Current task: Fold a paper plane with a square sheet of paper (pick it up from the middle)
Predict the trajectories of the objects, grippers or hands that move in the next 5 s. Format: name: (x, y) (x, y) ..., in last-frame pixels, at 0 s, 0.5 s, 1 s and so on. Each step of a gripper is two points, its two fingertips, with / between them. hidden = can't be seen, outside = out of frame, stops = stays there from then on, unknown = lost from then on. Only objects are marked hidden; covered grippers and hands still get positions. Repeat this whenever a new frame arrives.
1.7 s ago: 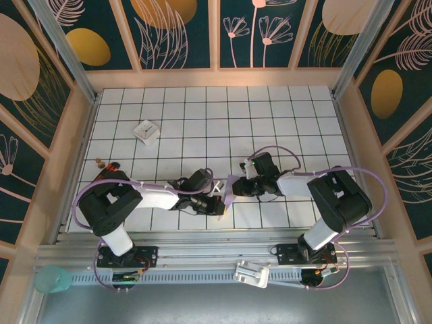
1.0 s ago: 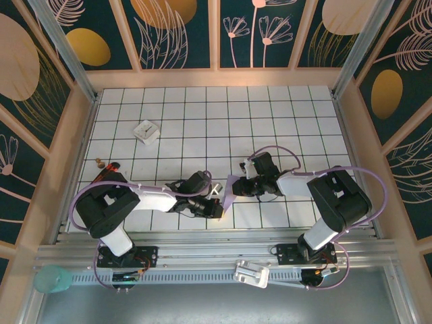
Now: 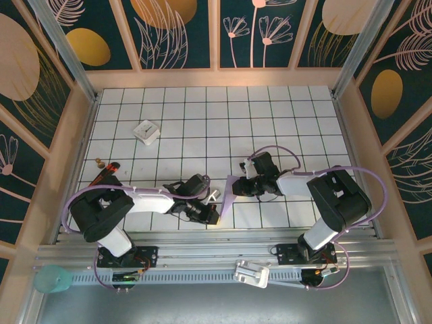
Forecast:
robot's left gripper: (217, 223)/(217, 223) (226, 217)/(226, 218) (226, 210)/(226, 210) (223, 211)/(224, 211) (222, 211)/(223, 211) (222, 211)/(222, 211) (222, 211)/(222, 211) (222, 211)/(222, 211) (221, 211)/(222, 211) (222, 208)/(222, 208) (228, 212)/(228, 212)
robot's right gripper: (233, 191)/(235, 191) (233, 191)/(235, 191) (232, 191)/(234, 191) (233, 191)/(235, 191) (232, 191)/(235, 191) (232, 186)/(236, 187) (230, 199)/(232, 199) (226, 202)/(227, 203) stops

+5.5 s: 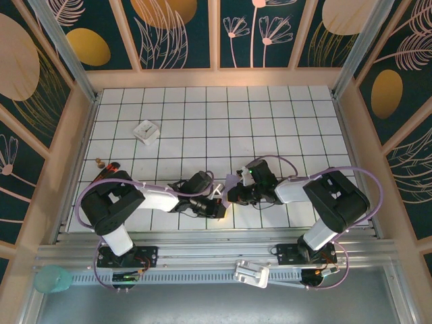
purple folded paper plane: (230, 190) (230, 190) (230, 190) (229, 190) (229, 190) (229, 190) (229, 191) (229, 191) (229, 191) (228, 193) (225, 198)
robot's left gripper: (225, 216)/(225, 216) (225, 216)/(225, 216) (224, 216)/(225, 216) (224, 216)/(224, 216) (224, 217)/(224, 217) (224, 216)/(224, 216) (223, 217)/(223, 217) (229, 205)/(231, 205) (233, 198)/(233, 198) (231, 201)/(231, 201) (227, 207)/(227, 207)
robot's right gripper: (227, 199)/(228, 200) (226, 194)/(227, 195) (224, 201)/(225, 201) (232, 193)/(233, 193) (240, 183)/(240, 183) (251, 167)/(252, 167) (232, 185)/(233, 186) stops

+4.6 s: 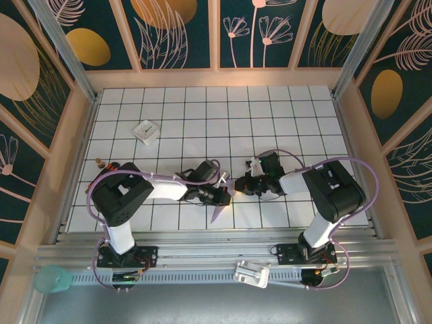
purple folded paper plane: (227, 194) (224, 198) (227, 196) (229, 192) (229, 191) (229, 191) (230, 190) (230, 189) stops
robot's left gripper: (229, 203)/(230, 203) (227, 207)/(227, 207) (232, 204)/(232, 204) (234, 199)/(235, 199) (231, 202)/(231, 202) (227, 207)/(228, 207) (223, 214)/(223, 214) (213, 217)/(217, 218) (217, 186)/(223, 185) (224, 180)/(231, 178) (231, 176)/(231, 175)
robot's right gripper: (233, 189)/(234, 189) (234, 188)/(234, 188) (234, 181)/(235, 182) (234, 186)/(234, 186) (234, 186)/(234, 186) (234, 187)/(234, 187) (234, 187)/(234, 187) (233, 184)/(234, 184) (237, 177)/(242, 178) (236, 189)/(244, 192) (236, 190)/(243, 192)

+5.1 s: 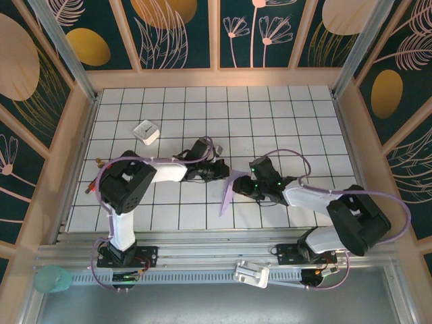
purple folded paper plane: (232, 186) (227, 185) (223, 184) (222, 184) (224, 184) (225, 184) (225, 183) (225, 180) (222, 177) (222, 174) (222, 173)
robot's left gripper: (229, 174)/(229, 174) (223, 168)/(224, 168) (223, 170)/(223, 170) (223, 170)/(223, 170) (214, 164)/(223, 162) (210, 187)/(218, 184) (219, 180)/(223, 179) (215, 176)/(215, 176) (209, 175)/(209, 174) (208, 176)/(211, 174) (197, 163)/(206, 158)
robot's right gripper: (235, 188)/(243, 191) (224, 183)/(234, 186) (222, 181)/(229, 184) (229, 183)/(229, 183) (232, 183)/(232, 183) (233, 183)/(233, 183) (233, 183)/(233, 183) (235, 181)/(235, 181) (235, 178)/(235, 178) (232, 171)/(235, 172) (238, 161)/(246, 163)

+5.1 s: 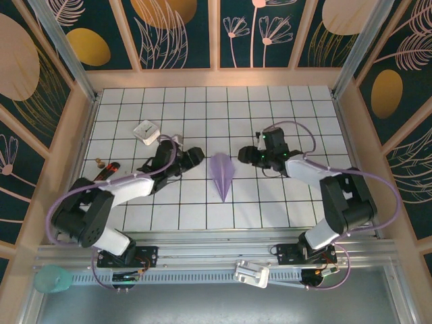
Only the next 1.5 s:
robot's left gripper: (192, 159)/(202, 153) (124, 142)/(146, 132) (112, 153)/(135, 146) (113, 152)/(137, 146)
robot's right gripper: (240, 156)/(251, 159) (284, 137)/(307, 145) (296, 146)/(319, 153) (297, 146)/(320, 152)

